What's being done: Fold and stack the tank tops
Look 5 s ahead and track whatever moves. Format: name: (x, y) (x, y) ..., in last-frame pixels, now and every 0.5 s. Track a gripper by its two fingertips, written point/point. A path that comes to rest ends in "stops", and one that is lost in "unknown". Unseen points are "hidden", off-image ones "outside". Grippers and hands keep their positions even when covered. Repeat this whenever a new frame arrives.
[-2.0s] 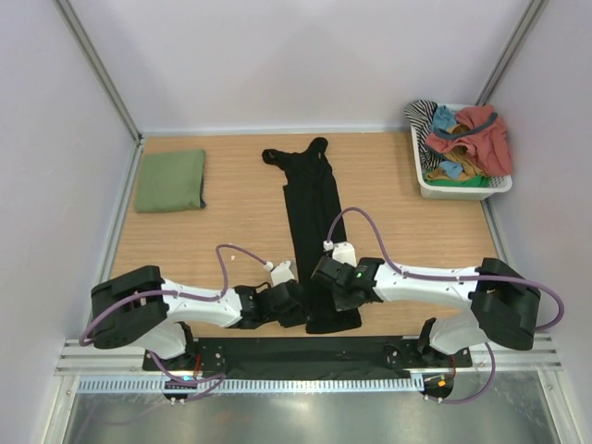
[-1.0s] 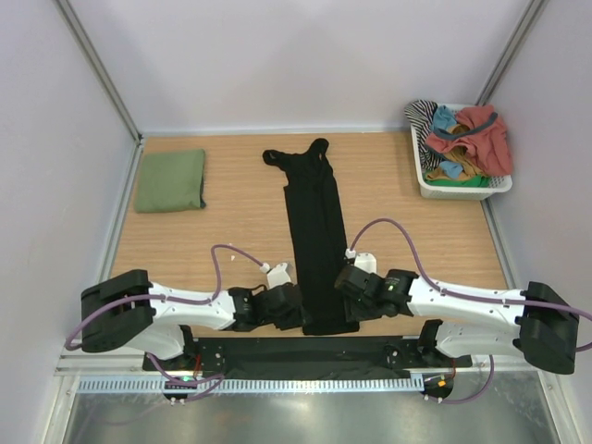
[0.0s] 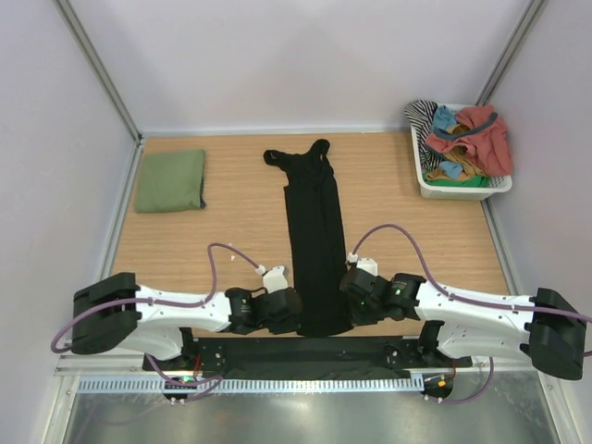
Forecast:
black tank top: (314, 237) (311, 216) (312, 205) (312, 200) (312, 197) (311, 191) (311, 191) (311, 191) (311, 191) (311, 191) (313, 211)
robot's left gripper: (300, 323)/(300, 323) (286, 282)/(286, 282) (288, 220)/(289, 220) (291, 207)/(292, 207) (289, 206)/(290, 205) (278, 204)/(291, 199) (270, 217)/(289, 211) (284, 240)/(294, 237) (289, 248)/(298, 245) (294, 243)/(298, 242) (284, 261)/(284, 261)
robot's right gripper: (351, 322)/(351, 322) (339, 272)/(339, 272) (342, 221)/(342, 221) (338, 205)/(339, 205) (337, 201)/(338, 201) (327, 190)/(341, 192) (335, 207)/(353, 210) (337, 229)/(348, 231) (337, 242)/(348, 244) (341, 240)/(343, 241) (344, 265)/(344, 265)

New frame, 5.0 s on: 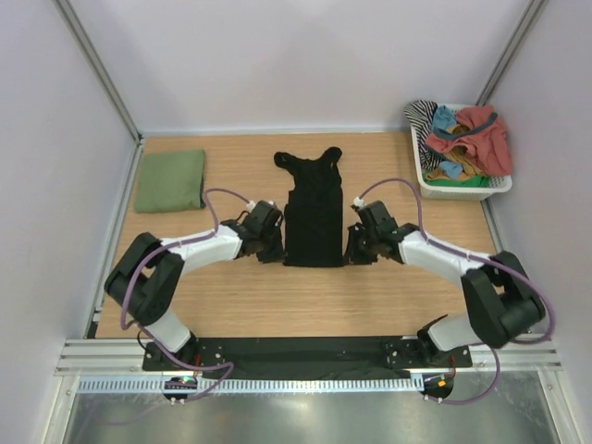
black tank top: (313, 210) (309, 231) (304, 237) (304, 239) (303, 242) (304, 242) (304, 242) (304, 247) (303, 250) (303, 251) (304, 255)
robot's left gripper: (285, 259)/(285, 259) (276, 282)/(276, 281) (274, 287)/(274, 287) (271, 292)/(272, 292) (273, 295)/(273, 295) (273, 299)/(274, 299) (274, 300)/(274, 300) (277, 304)/(277, 304) (278, 309)/(279, 309) stops
robot's right gripper: (344, 263)/(344, 263) (342, 265)/(352, 265) (320, 237)/(334, 236) (323, 239)/(333, 238) (328, 236)/(328, 236) (330, 230)/(330, 230) (335, 232)/(336, 232) (323, 214)/(336, 213) (278, 198)/(296, 193) (269, 194)/(287, 187) (278, 192)/(280, 191)

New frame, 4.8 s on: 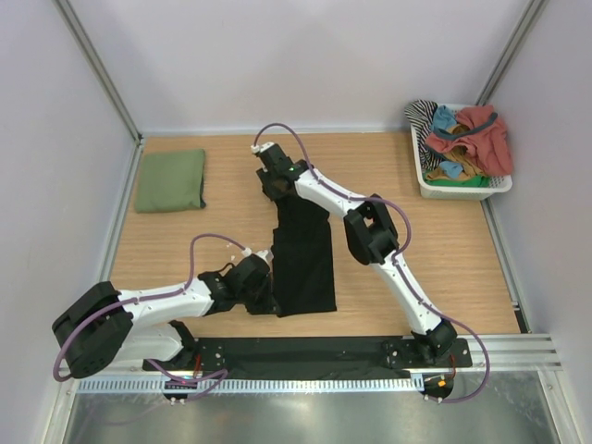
black tank top: (303, 253) (307, 259) (307, 255) (300, 252) (296, 253) (296, 253) (296, 252) (294, 243) (293, 237) stops
robot's left gripper: (280, 312)/(281, 312) (285, 318)/(285, 318) (287, 319)/(287, 318) (263, 312)/(283, 311) (255, 292)/(278, 291) (261, 229)/(279, 223) (270, 198)/(283, 192) (278, 177)/(279, 176) (264, 171)/(284, 163) (247, 192)/(266, 184) (250, 232)/(269, 226)
robot's right gripper: (273, 195)/(281, 191) (298, 179)/(300, 179) (288, 169)/(288, 169) (271, 170)/(288, 165) (285, 159)/(303, 157) (324, 185)/(344, 187) (321, 195)/(338, 200) (325, 181)/(326, 182) (314, 161)/(329, 165) (320, 197)/(331, 198) (310, 231)/(321, 231)

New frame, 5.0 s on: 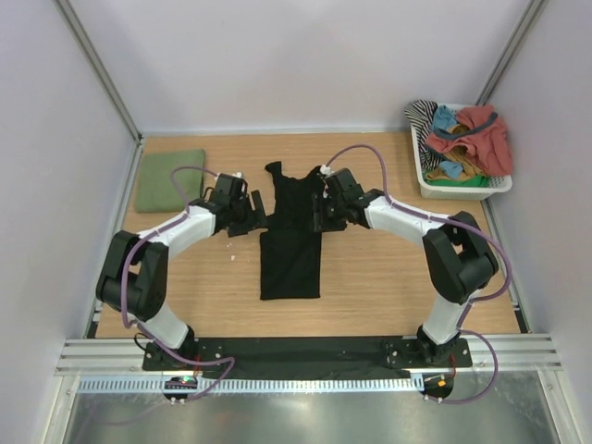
black tank top: (293, 237) (293, 237) (293, 237) (293, 237) (293, 236) (293, 235) (293, 234) (294, 228) (294, 222) stops
robot's left gripper: (249, 232)/(269, 225) (256, 235)/(272, 230) (256, 235)/(272, 231) (258, 235)/(271, 232) (259, 236)/(272, 232) (267, 235)/(267, 235) (272, 226)/(273, 226) (276, 211)/(276, 211) (281, 191)/(281, 191) (281, 199)/(281, 199) (277, 197)/(277, 197)
robot's right gripper: (310, 230)/(322, 230) (311, 238)/(319, 238) (309, 237)/(317, 237) (307, 235)/(317, 233) (313, 233)/(313, 233) (312, 232)/(312, 232) (312, 222)/(312, 222) (321, 220)/(321, 220) (323, 198)/(324, 198) (321, 205)/(322, 205) (321, 204)/(322, 204)

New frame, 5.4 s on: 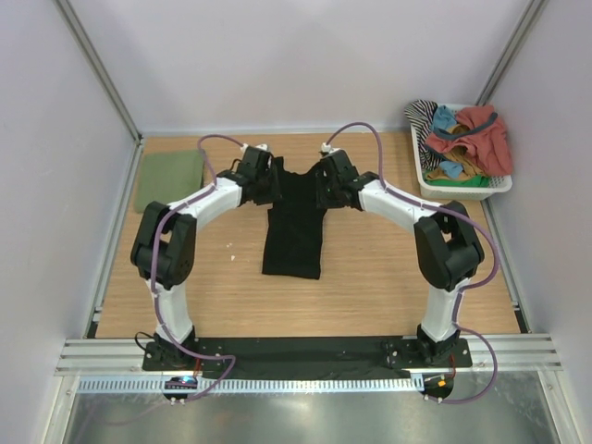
black tank top: (295, 220) (296, 220) (297, 220) (297, 221) (298, 233) (300, 244) (300, 245) (301, 246) (303, 249) (304, 251) (307, 254)
robot's left gripper: (274, 200)/(282, 199) (254, 217)/(274, 213) (253, 271)/(272, 267) (268, 270)/(278, 268) (273, 285)/(273, 285) (265, 299)/(279, 298) (257, 302)/(271, 300) (267, 303)/(281, 301) (277, 306)/(278, 306) (280, 291)/(280, 290) (277, 289)/(278, 289)
robot's right gripper: (317, 204)/(325, 204) (321, 226)/(336, 226) (315, 279)/(329, 277) (312, 279)/(322, 278) (320, 284)/(320, 284) (327, 299)/(328, 299) (329, 300)/(329, 299) (329, 300)/(329, 299) (331, 304)/(331, 304) (334, 286)/(334, 286) (339, 282)/(339, 282)

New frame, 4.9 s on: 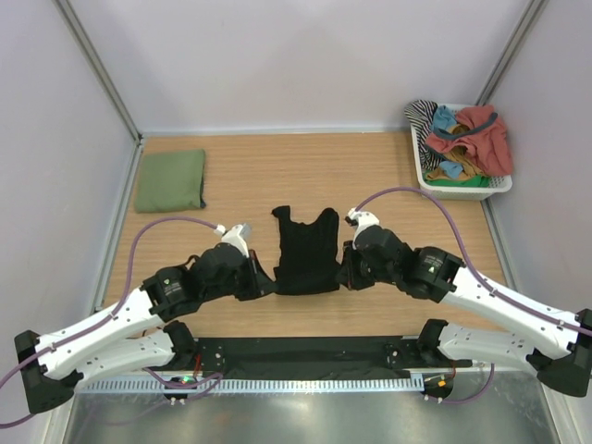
black tank top: (307, 255) (308, 250) (309, 245) (309, 232) (303, 210) (294, 187) (295, 187) (305, 205) (317, 230) (327, 251) (327, 251)
robot's left gripper: (277, 287)/(277, 287) (281, 290)/(282, 290) (284, 248)/(285, 248) (276, 219)/(277, 218) (272, 186)/(273, 185) (250, 177)/(262, 168) (248, 192)/(262, 182) (263, 214)/(277, 205) (274, 238)/(290, 233) (293, 220)/(307, 218) (304, 213)/(319, 212)
robot's right gripper: (337, 278)/(338, 278) (343, 278)/(344, 278) (345, 234)/(345, 234) (341, 211)/(342, 211) (331, 178)/(332, 178) (315, 167)/(334, 171) (310, 182)/(326, 185) (324, 220)/(326, 220) (340, 263)/(354, 264) (353, 239)/(367, 241) (359, 229)/(371, 232)

